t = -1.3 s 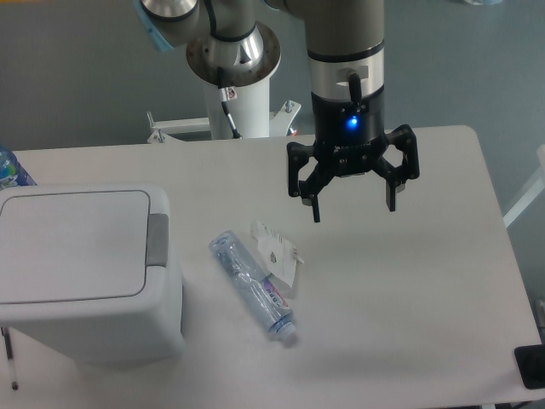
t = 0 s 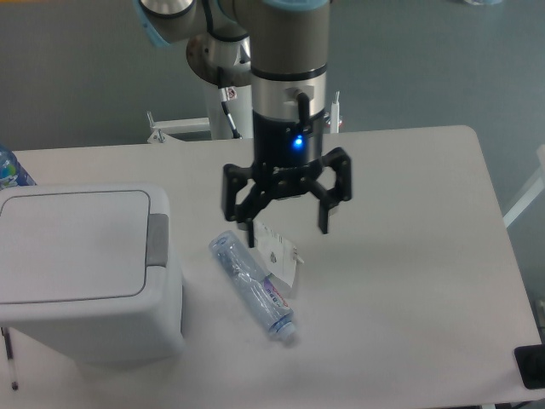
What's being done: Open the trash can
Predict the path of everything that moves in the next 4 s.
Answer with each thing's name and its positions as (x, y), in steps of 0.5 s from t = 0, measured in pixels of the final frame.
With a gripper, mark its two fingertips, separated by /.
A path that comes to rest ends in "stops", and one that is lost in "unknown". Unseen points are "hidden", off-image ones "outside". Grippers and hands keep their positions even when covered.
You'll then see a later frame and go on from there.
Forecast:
white trash can lid: (72, 245) (72, 245) (72, 245) (72, 245) (72, 245) (58, 243) (6, 234) stops
gripper: (323, 231)/(256, 243) (261, 223)/(199, 231) (249, 227)/(187, 234) (238, 233)/(176, 239) (231, 237)/(169, 242) (231, 238)/(168, 243) (231, 239)/(169, 244) (247, 237)/(175, 240) (364, 207)/(290, 217)

